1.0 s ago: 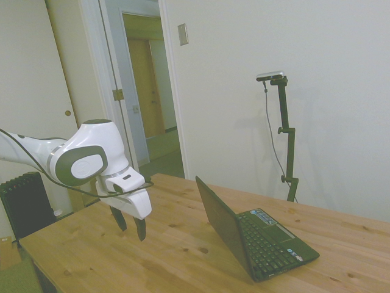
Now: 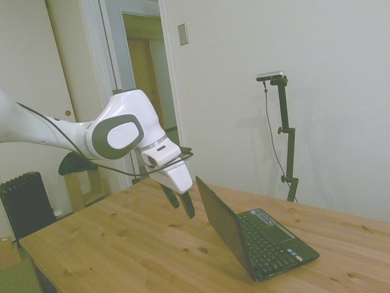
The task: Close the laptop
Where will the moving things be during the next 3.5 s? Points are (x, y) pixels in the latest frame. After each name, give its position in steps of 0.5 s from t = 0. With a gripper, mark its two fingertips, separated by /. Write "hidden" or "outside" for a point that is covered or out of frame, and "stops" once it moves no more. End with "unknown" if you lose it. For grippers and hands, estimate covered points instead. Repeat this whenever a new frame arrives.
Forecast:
black laptop: (252, 236) (252, 236) (253, 236) (254, 235) (258, 233) (262, 232) (264, 235) (266, 242)
gripper: (190, 215)/(176, 206) (200, 205)/(188, 196) (211, 205)/(202, 197) (224, 203)/(220, 200) (253, 215)/(253, 215) (280, 224)/(280, 224) (293, 221)/(293, 221) (287, 229)/(287, 229)

